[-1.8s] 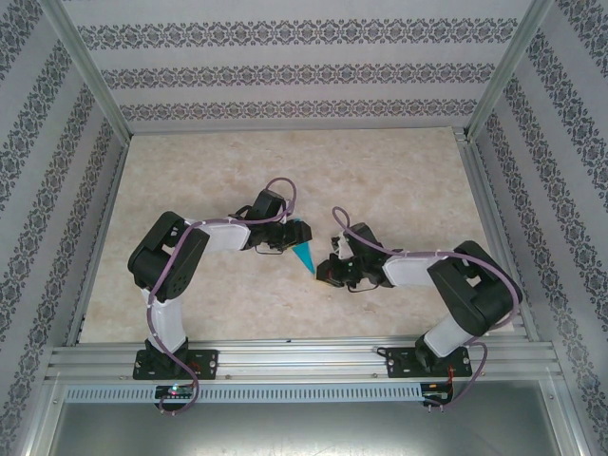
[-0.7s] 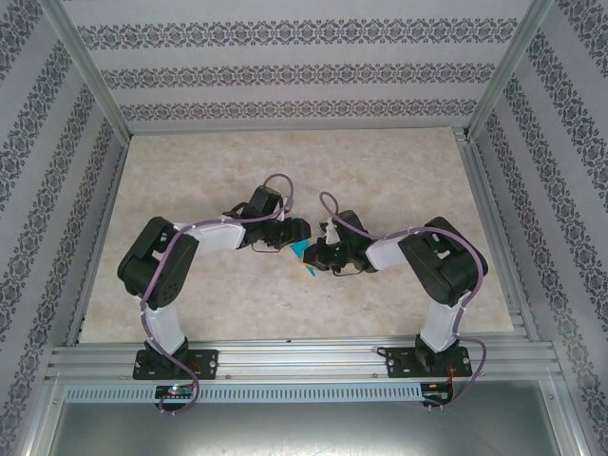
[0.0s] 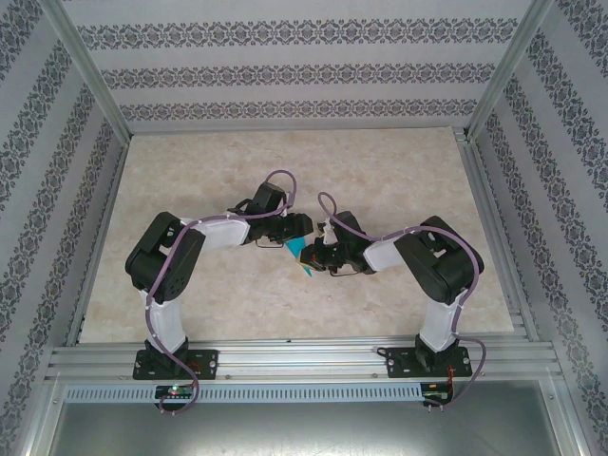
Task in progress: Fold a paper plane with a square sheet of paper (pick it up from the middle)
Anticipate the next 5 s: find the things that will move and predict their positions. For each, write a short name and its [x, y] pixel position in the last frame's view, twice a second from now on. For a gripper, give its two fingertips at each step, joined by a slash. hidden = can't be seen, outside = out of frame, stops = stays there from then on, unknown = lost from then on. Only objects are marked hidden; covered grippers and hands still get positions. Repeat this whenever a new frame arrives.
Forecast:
robot's left gripper: [298, 234]/[312, 230] [288, 234]/[301, 229] [279, 231]/[291, 225] [264, 222]/[277, 215] [274, 212]/[282, 207] [297, 239]/[306, 236] [294, 238]/[302, 235] [291, 235]/[299, 232] [291, 235]/[299, 231] [289, 234]/[299, 230] [275, 226]/[284, 221]
robot's right gripper: [299, 262]/[299, 262] [297, 262]/[298, 262] [297, 262]/[297, 262] [296, 262]/[296, 262] [296, 262]/[296, 262] [295, 263]/[296, 263] [299, 267]/[299, 267] [312, 282]/[313, 282] [290, 255]/[291, 256] [297, 264]/[298, 264] [297, 265]/[297, 265]

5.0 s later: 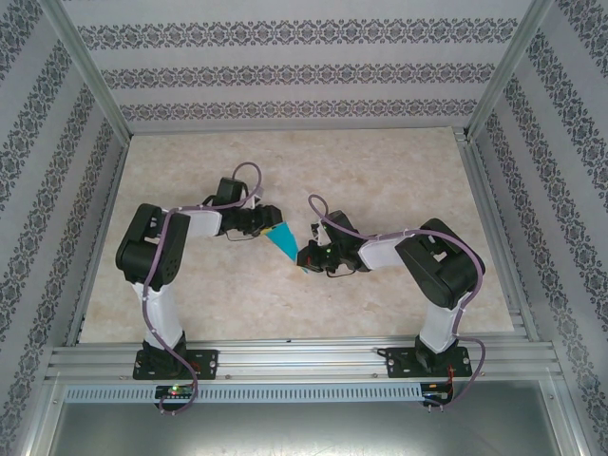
teal folded paper plane: [285, 242] [283, 248] [281, 253] [279, 258] [276, 258] [275, 258] [273, 258] [285, 249] [313, 232] [313, 237] [313, 237]
robot's left gripper: [274, 226]/[283, 221] [255, 215]/[265, 209] [268, 242]/[286, 240] [259, 248]/[281, 247] [250, 261]/[263, 260] [251, 260]/[263, 258] [251, 263]/[261, 261] [244, 249]/[256, 246] [229, 247]/[243, 243] stops
robot's right gripper: [297, 265]/[297, 265] [294, 272]/[295, 272] [312, 250]/[317, 253] [306, 260]/[315, 263] [288, 261]/[298, 264] [278, 262]/[289, 264] [278, 269]/[284, 269] [295, 258]/[295, 258] [320, 239]/[321, 239] [319, 246]/[324, 246] [315, 249]/[326, 249]

